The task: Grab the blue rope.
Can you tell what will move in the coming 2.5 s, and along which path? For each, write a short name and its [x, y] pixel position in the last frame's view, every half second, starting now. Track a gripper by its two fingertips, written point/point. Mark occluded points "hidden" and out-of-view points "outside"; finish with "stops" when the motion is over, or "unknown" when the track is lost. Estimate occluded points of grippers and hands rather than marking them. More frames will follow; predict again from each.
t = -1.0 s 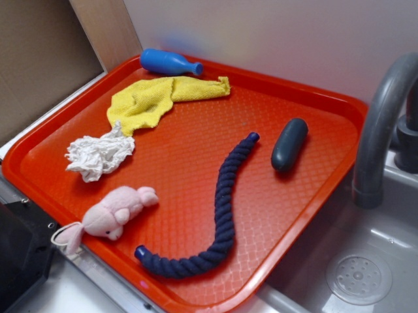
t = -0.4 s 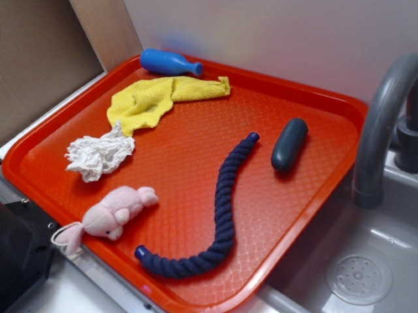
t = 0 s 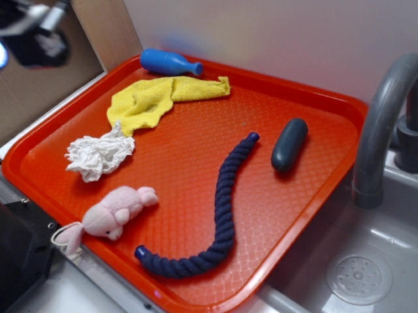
robot's right gripper: [6, 58]/[57, 51] [100, 90]/[155, 84] [171, 151]/[228, 149] [205, 195]/[260, 198] [215, 194]/[261, 200] [221, 195]/[248, 199]

